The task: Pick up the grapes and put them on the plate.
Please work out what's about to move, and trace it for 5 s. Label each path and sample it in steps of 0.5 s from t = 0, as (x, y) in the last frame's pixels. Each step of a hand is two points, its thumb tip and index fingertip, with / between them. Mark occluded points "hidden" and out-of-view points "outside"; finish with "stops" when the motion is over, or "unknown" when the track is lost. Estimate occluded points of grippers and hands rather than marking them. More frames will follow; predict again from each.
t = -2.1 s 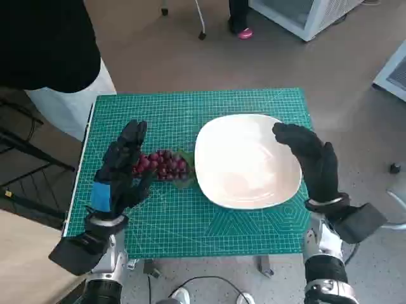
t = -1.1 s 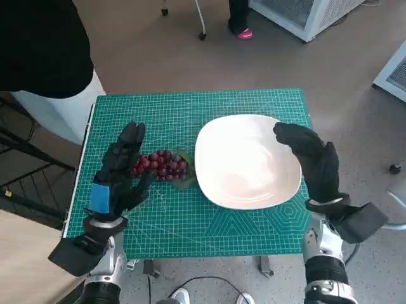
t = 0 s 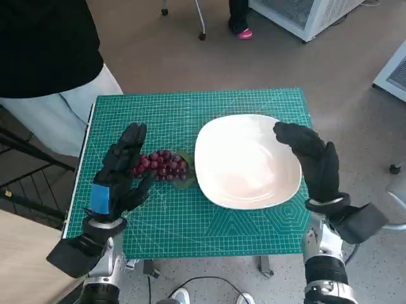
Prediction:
left robot hand: (153, 173)/(144, 125) (152, 173)/(139, 121) (150, 175)/(135, 118) (149, 180)/(139, 116) (161, 183)/(158, 123) (167, 181)/(167, 125) (172, 178)/(173, 127) (171, 175)/(174, 127) (168, 175)/(169, 132) (166, 175)/(166, 135) (167, 174)/(168, 135)
human hand: outside outside (79, 45)/(92, 52) (96, 34)/(103, 41) (93, 40)/(96, 46) (94, 40)/(97, 47) (100, 39)/(103, 46) stops

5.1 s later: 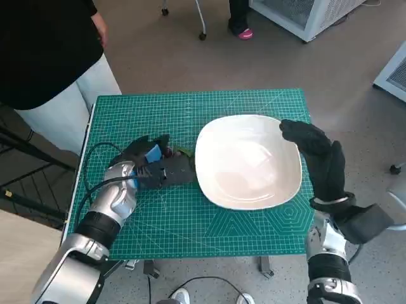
bunch of purple grapes: (161, 163) (163, 161) (164, 160) (165, 158) (165, 158) (165, 158) (164, 157) (162, 150) (158, 144) (165, 147) (194, 146)
left robot hand: (167, 174)/(169, 136) (167, 172)/(170, 136) (167, 170)/(171, 137) (167, 168)/(171, 137) (167, 168)/(170, 136) (166, 169)/(169, 137) (165, 167)/(168, 135) (162, 163)/(165, 125) (157, 160)/(160, 115) (164, 164)/(168, 118) (193, 161)/(200, 116)

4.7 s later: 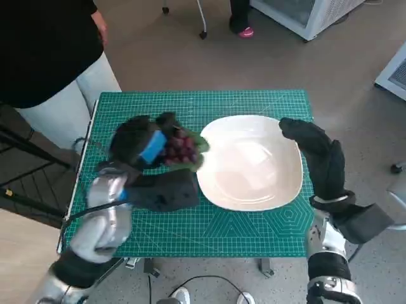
bunch of purple grapes: (173, 149) (209, 143) (240, 143) (249, 144) (255, 144) (253, 148) (248, 156) (243, 163) stops
left robot hand: (171, 166)/(176, 120) (207, 158)/(216, 113) (241, 156)/(252, 113) (251, 156)/(263, 113) (257, 156)/(270, 114) (259, 158)/(271, 115) (260, 160)/(270, 113) (261, 161)/(270, 112) (225, 151)/(232, 89) (189, 155)/(184, 90) (162, 159)/(154, 97)
right robot hand: (336, 140)/(280, 121) (338, 140)/(282, 121) (344, 139)/(287, 119) (346, 141)/(288, 120) (347, 142)/(289, 121) (346, 142)/(287, 121) (345, 142)/(287, 121) (345, 142)/(287, 121) (346, 142)/(288, 121) (343, 141)/(285, 120) (342, 141)/(284, 119)
human hand: (101, 40)/(105, 48) (101, 41)/(105, 49) (97, 39)/(100, 46) (97, 39)/(100, 47) (98, 39)/(102, 46) (103, 41)/(107, 48) (111, 45)/(117, 53) (119, 50)/(126, 58) (23, 61)/(39, 65) outside outside

